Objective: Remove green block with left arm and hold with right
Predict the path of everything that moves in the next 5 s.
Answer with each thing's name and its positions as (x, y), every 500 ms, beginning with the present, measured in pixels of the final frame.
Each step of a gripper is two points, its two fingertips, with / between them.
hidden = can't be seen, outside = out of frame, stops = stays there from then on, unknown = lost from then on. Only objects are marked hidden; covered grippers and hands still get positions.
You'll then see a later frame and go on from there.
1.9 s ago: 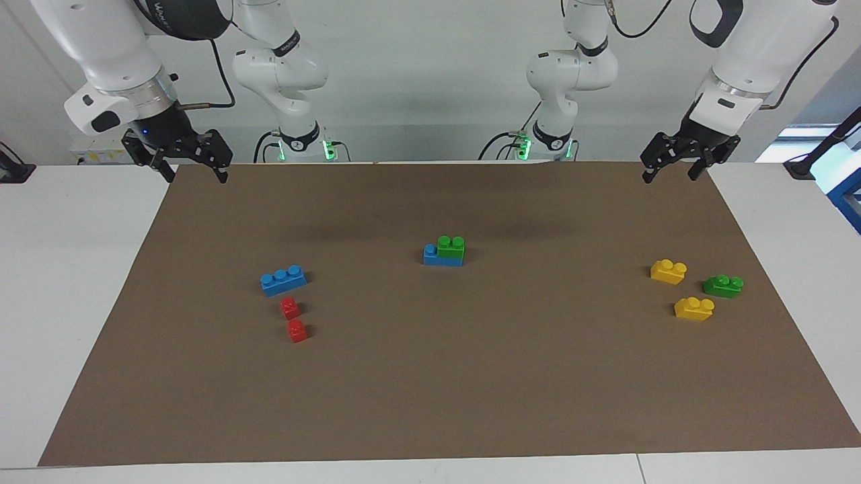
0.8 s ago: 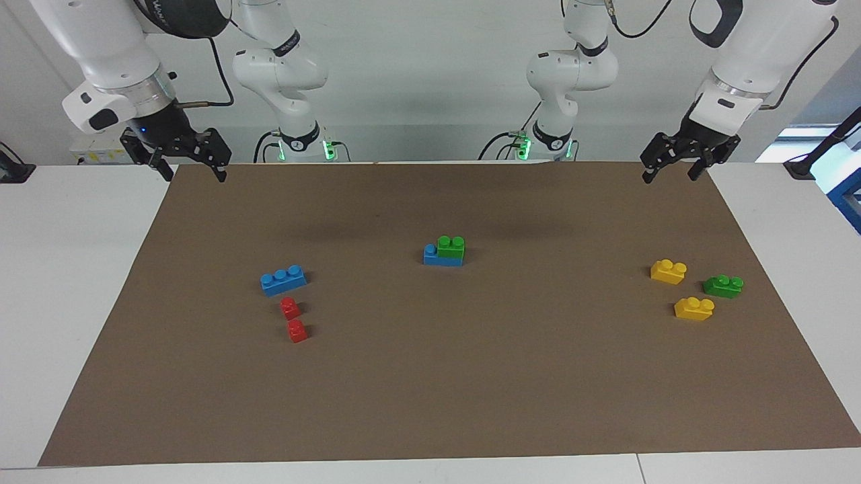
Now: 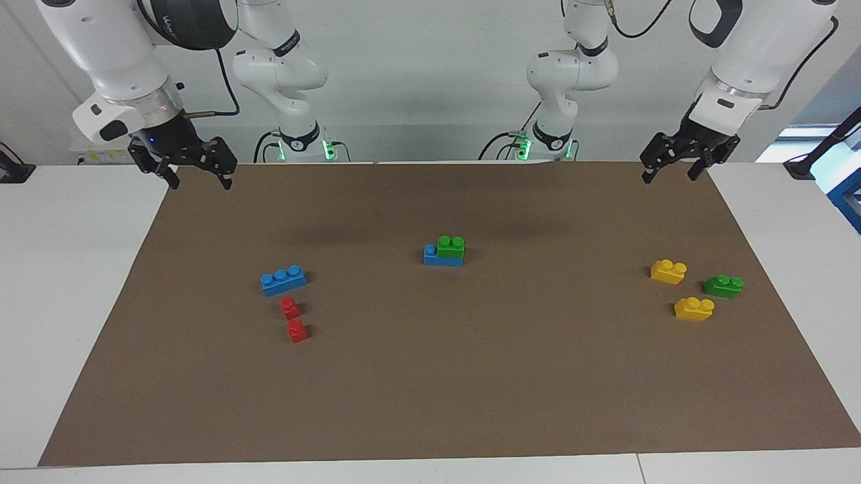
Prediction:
robot's left gripper: (649, 179)/(691, 176) (633, 185)/(671, 176) (616, 192)/(642, 173) (611, 202)/(618, 175) (602, 205)/(598, 174) (582, 207)/(574, 175) (566, 210)/(558, 178) (554, 210)/(545, 179) (544, 210)/(536, 180) stops
robot's right gripper: (178, 186)/(227, 186) (199, 203)/(248, 199) (214, 211)/(262, 198) (235, 221)/(276, 196) (277, 226)/(305, 193) (313, 228)/(332, 193) (342, 243)/(350, 213) (373, 243)/(377, 217) (400, 250)/(403, 225) (413, 257)/(415, 234) (426, 254)/(427, 232)

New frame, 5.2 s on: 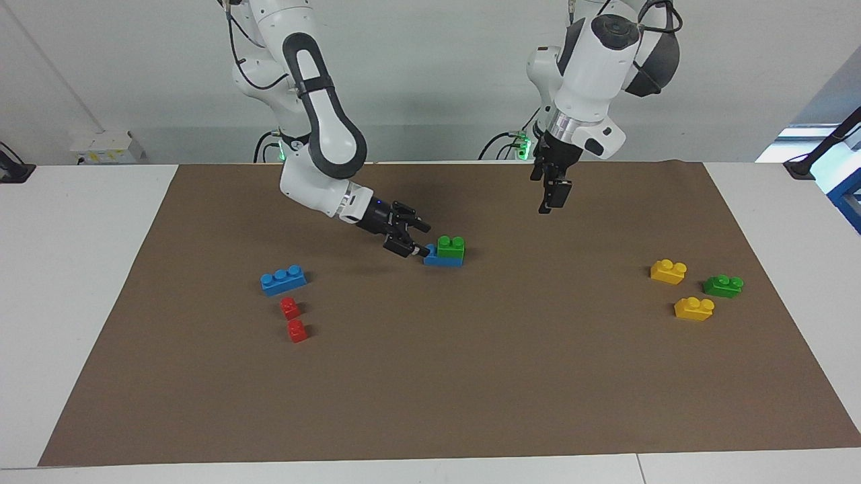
robot's left gripper: (544, 212)/(535, 181) (539, 211)/(529, 181) (539, 212)/(529, 182) (534, 213)/(524, 183) (525, 217)/(515, 188) (518, 221)/(508, 191) (511, 226)/(499, 196) (502, 229)/(492, 200) (499, 230)/(488, 200) (492, 228)/(481, 200) (486, 229)/(476, 201)
robot's right gripper: (429, 254)/(430, 231) (437, 245)/(436, 222) (428, 247)/(426, 226) (419, 249)/(418, 225) (414, 248)/(415, 225) (415, 251)/(415, 228) (418, 261)/(418, 237) (422, 266)/(422, 242) (429, 271)/(428, 247) (439, 269)/(438, 246) (438, 270)/(437, 247)

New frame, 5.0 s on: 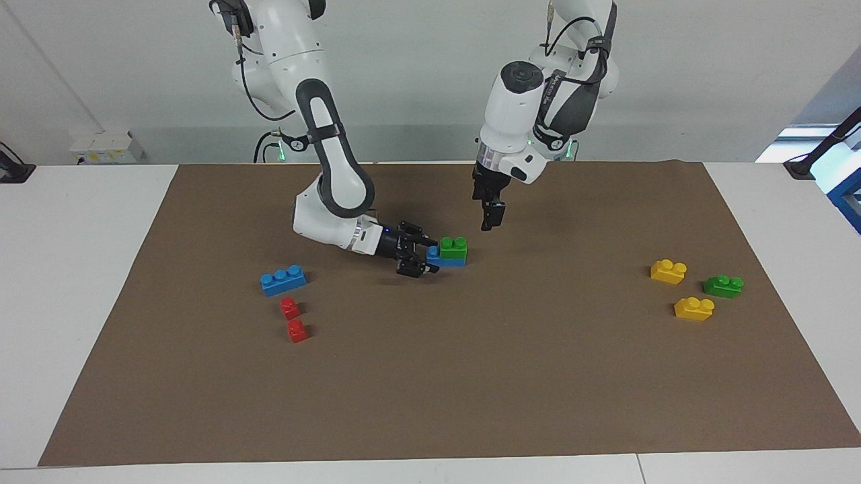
robot's left gripper: (486, 229)/(476, 201) (480, 232)/(471, 204) (477, 232)/(468, 204) (472, 241)/(463, 213) (471, 245)/(462, 218) (471, 246)/(461, 218) (471, 246)/(461, 218) (468, 246)/(459, 219) (468, 247)/(457, 219) (467, 251)/(457, 224) (461, 257)/(451, 230)

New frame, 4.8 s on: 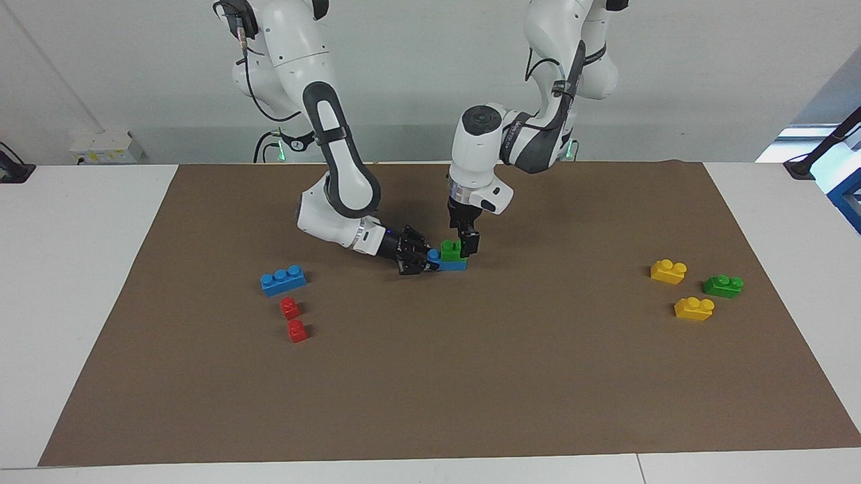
green block: (455, 251) (455, 251) (455, 251) (455, 251) (455, 251) (455, 251) (455, 250) (455, 250) (455, 247) (460, 236) (483, 219)
robot's left gripper: (464, 256)/(453, 229) (457, 257)/(448, 230) (457, 258)/(448, 231) (457, 260)/(448, 233) (456, 261)/(448, 236) (455, 261)/(448, 238) (454, 258)/(450, 248) (454, 258)/(450, 248) (454, 256)/(450, 246) (457, 243)/(453, 233) (480, 227)/(476, 216)

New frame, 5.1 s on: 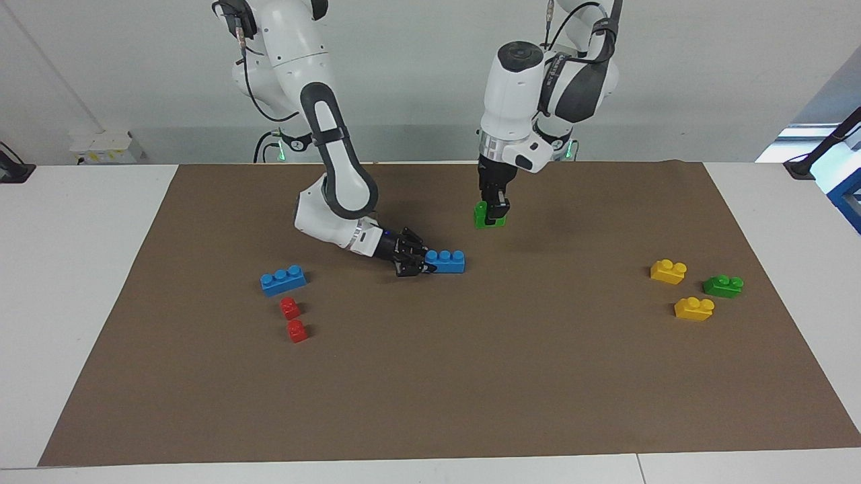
green block: (490, 215) (530, 209) (574, 209) (616, 210) (639, 211) (635, 224) (638, 237) (628, 252) (623, 264) stops
long blue block: (445, 261) (448, 256) (417, 248) (359, 237) (304, 227) (278, 226) (277, 234) (273, 240) (274, 247) (276, 254) (279, 258)
robot's left gripper: (491, 223)/(487, 212) (530, 215)/(529, 204) (567, 218)/(572, 207) (609, 214)/(618, 206) (630, 214)/(640, 207) (628, 227)/(637, 221) (632, 244)/(637, 235) (626, 260)/(625, 250) (624, 270)/(622, 260) (627, 273)/(624, 260) (632, 278)/(624, 251)
robot's right gripper: (436, 270)/(436, 259) (438, 265)/(439, 254) (413, 257)/(414, 245) (354, 248)/(354, 236) (296, 237)/(297, 225) (271, 236)/(272, 224) (269, 244)/(269, 233) (258, 251)/(258, 240) (267, 257)/(267, 247) (268, 264)/(268, 254) (273, 267)/(273, 257)

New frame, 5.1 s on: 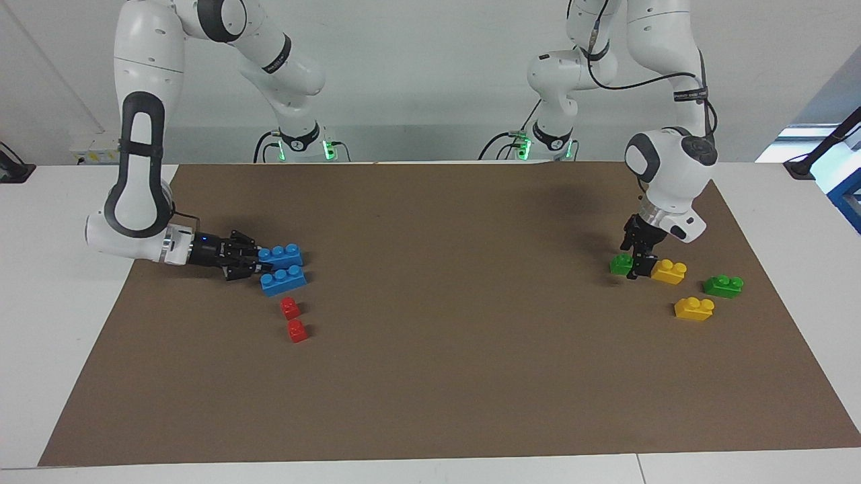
robot's left gripper: (632, 278)/(625, 251) (639, 276)/(632, 248) (652, 271)/(646, 241) (670, 247)/(671, 220) (675, 211)/(696, 192) (669, 186)/(703, 175) (656, 181)/(693, 172) stops
robot's right gripper: (272, 268)/(273, 257) (272, 269)/(272, 259) (270, 273)/(270, 254) (265, 277)/(267, 250) (250, 278)/(254, 250) (218, 276)/(226, 248) (179, 284)/(197, 249) (153, 275)/(187, 240) (177, 258)/(224, 235) (218, 195)/(268, 181) (201, 147)/(253, 137)

